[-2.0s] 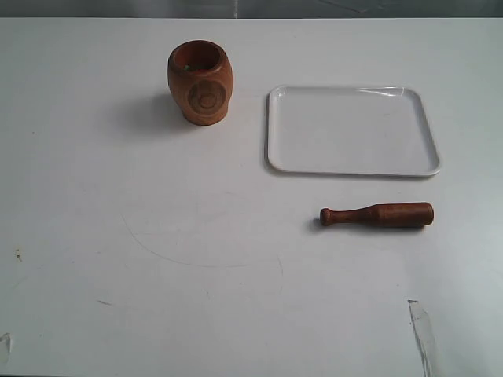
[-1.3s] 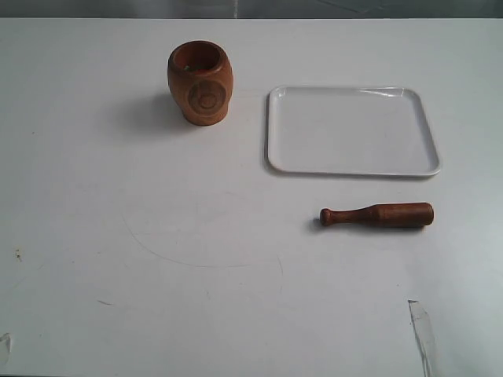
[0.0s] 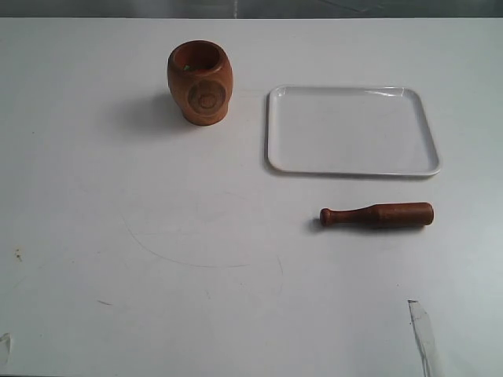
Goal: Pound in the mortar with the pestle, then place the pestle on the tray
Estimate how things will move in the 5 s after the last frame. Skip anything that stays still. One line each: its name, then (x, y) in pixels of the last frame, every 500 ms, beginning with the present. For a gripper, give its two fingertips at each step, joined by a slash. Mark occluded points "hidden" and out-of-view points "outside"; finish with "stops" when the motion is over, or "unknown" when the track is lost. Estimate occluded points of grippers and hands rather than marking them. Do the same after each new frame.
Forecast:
wooden pestle: (377, 215) (377, 215) (377, 215) (377, 215) (377, 215) (377, 215) (367, 199) (351, 173) (230, 13) (271, 4) (263, 33)
robot's right gripper: outside outside (371, 147)/(371, 147) (345, 205)/(344, 197) (345, 234)/(344, 200) (338, 234)/(338, 206) (338, 232)/(338, 219) (309, 171)/(313, 159) outside outside outside

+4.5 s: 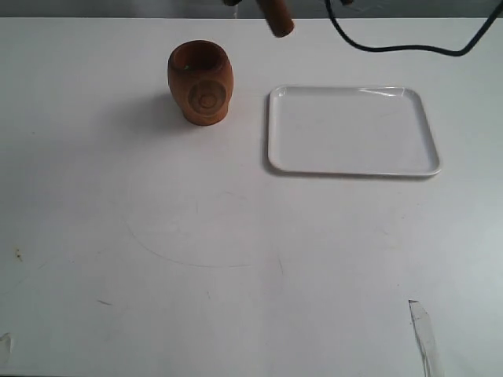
wooden pestle: (271, 4) (263, 33) (255, 63) (231, 56) (207, 50) (194, 46) (194, 47) (195, 48) (197, 60) (194, 30) (195, 34)
robot's right gripper: outside outside (220, 25)/(233, 18) outside outside outside outside (172, 7)/(183, 3) (171, 14)/(182, 9) outside (169, 14)/(180, 9)

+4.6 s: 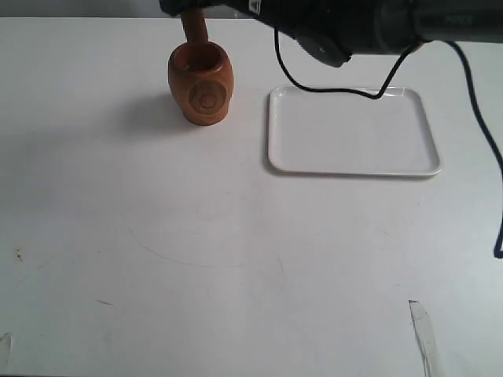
wooden pestle: (193, 22) (195, 37) (196, 52) (197, 44) (202, 5) (288, 47) (347, 98) (351, 129) (349, 135) (381, 133) (422, 131)
robot's right gripper: outside (168, 8)/(179, 2) outside (169, 12)/(181, 7) outside outside (316, 80)/(325, 68) (315, 122)/(321, 111) (309, 132)/(328, 106) (360, 78)/(361, 77) (335, 57)/(335, 57)

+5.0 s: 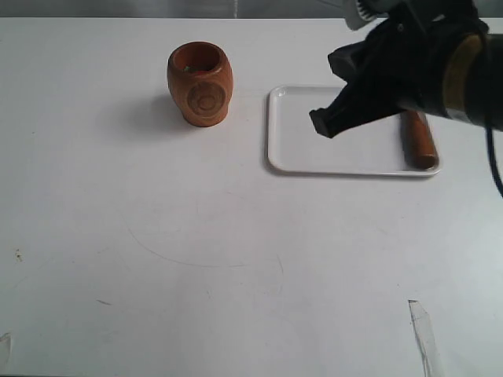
robot's right gripper: (335, 57)/(335, 57) (371, 90)/(371, 90) (420, 60)/(420, 60) outside outside outside outside outside stops

